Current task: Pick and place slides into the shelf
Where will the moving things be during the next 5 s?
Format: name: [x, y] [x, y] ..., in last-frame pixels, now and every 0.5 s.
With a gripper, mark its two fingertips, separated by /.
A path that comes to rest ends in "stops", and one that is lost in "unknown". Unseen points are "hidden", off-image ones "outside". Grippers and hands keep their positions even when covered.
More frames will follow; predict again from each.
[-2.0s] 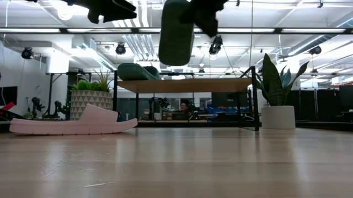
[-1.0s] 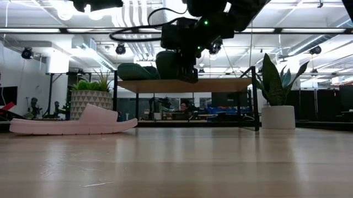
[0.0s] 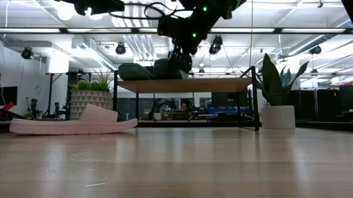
pink slide: [74, 123] [74, 123] [74, 123] [74, 123] [74, 123] [75, 122] [78, 120] [94, 88] [113, 47] [125, 33] [126, 31]
robot's left gripper: [124, 4]/[124, 8] [124, 6]/[124, 10] [118, 28]/[115, 30] [109, 76]/[102, 81] [92, 95]/[79, 102] [98, 99]/[88, 109] [103, 106]/[100, 110] [113, 74]/[113, 74] [126, 8]/[126, 8] [136, 7]/[136, 7] [135, 1]/[135, 1]
robot's right gripper: [167, 72]/[170, 62] [160, 65]/[164, 57] [159, 25]/[164, 24] [186, 17]/[189, 18] [201, 23]/[204, 25] [206, 24]/[208, 26] [205, 22]/[208, 25] [205, 11]/[205, 15] outside outside [184, 4]/outside

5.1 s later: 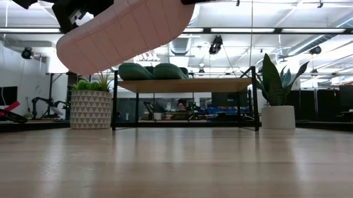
dark green slide: [138, 72] [138, 72] [139, 72] [142, 73] [145, 74] stops
pink slide: [126, 30] [127, 29] [152, 26] [169, 23] [180, 9] [194, 22] [208, 42] [210, 38] [205, 28] [201, 23] [200, 22]
robot's left gripper: [135, 1]/[135, 1] outside [127, 1]/[128, 9] [117, 2]/[121, 9] [118, 4]/[122, 11] [114, 7]/[119, 16] [114, 9]/[119, 18] [142, 3]/[143, 15] [171, 17]/[169, 29] [181, 24]/[180, 35] [181, 30]/[181, 35]
robot's right gripper: [183, 1]/outside [182, 5]/[181, 5] [185, 12]/[185, 11] [196, 4]/[196, 4] outside [207, 4]/[208, 3] [217, 30]/[218, 30] [221, 28]/[221, 28] [218, 13]/[218, 12] [217, 11]/[217, 11] [215, 6]/[215, 5]

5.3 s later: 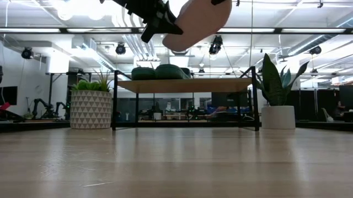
pink slide: [199, 21] [199, 23] [200, 22] [202, 18] [207, 21] [219, 45] [227, 64] [229, 68] stops
robot's left gripper: [181, 29]/[181, 32] [179, 37]/[179, 39] [184, 25]/[184, 27] [186, 19]/[186, 22] [171, 20]/[170, 32] [140, 6]/[138, 9] [133, 2]/[133, 3] [138, 7]/[137, 10] [138, 7]/[137, 10] [137, 8]/[136, 12] [133, 21]/[132, 27]
robot's right gripper: [213, 2]/[214, 0] outside outside outside outside [220, 31]/[220, 31] [229, 54]/[229, 54] [228, 63]/[228, 63] [227, 69]/[227, 64] [219, 53]/[222, 46] [178, 34]/[182, 33]

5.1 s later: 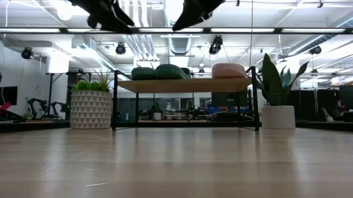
dark green slide: [146, 74] [146, 74] [146, 74] [146, 74] [143, 73] [140, 72] [136, 70] stops
robot's left gripper: [134, 25]/[133, 33] [143, 54]/[144, 66] [153, 66]/[152, 75] [149, 72]/[148, 78] [147, 74]/[147, 74] [146, 74]/[145, 74] [142, 70]/[142, 72] [143, 66]/[141, 75] [150, 57]/[147, 66] [164, 60]/[160, 71] [170, 63]/[169, 73]
robot's right gripper: [174, 31]/[178, 30] [171, 28]/[174, 28] [176, 30]/[179, 30] [178, 32]/[180, 32] [178, 30]/[180, 30] [180, 25]/[182, 26] [181, 26]/[182, 26] [181, 26]/[182, 26] [182, 28]/[183, 28] [187, 19]/[188, 20] [190, 15]/[191, 16]

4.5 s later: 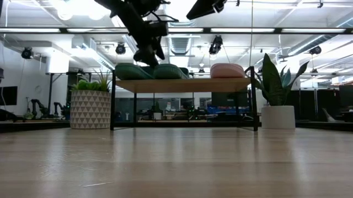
robot's left gripper: [164, 60]/[160, 71] [170, 63]/[169, 73] [172, 68]/[171, 76] [171, 70]/[171, 71] [168, 68]/[168, 68] [166, 68]/[166, 69] [165, 66]/[165, 74] [166, 62]/[166, 73] [172, 64]/[172, 74] [158, 40]/[159, 49] [122, 30]/[118, 27]

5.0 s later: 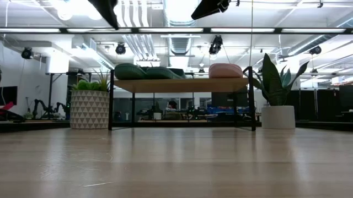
pink slide: hidden hidden hidden hidden hidden hidden hidden hidden [17, 16] [24, 10] [16, 6]
robot's left gripper: [119, 30]/[115, 26] [55, 43]/[46, 29] outside outside outside outside outside outside outside outside outside
robot's right gripper: [192, 18]/[193, 19] [194, 21]/[195, 22] [198, 26]/[198, 27] [198, 26]/[198, 27] [198, 26]/[198, 27] [198, 26]/[198, 27] [198, 26]/[198, 27] [198, 23]/[199, 23] outside outside outside

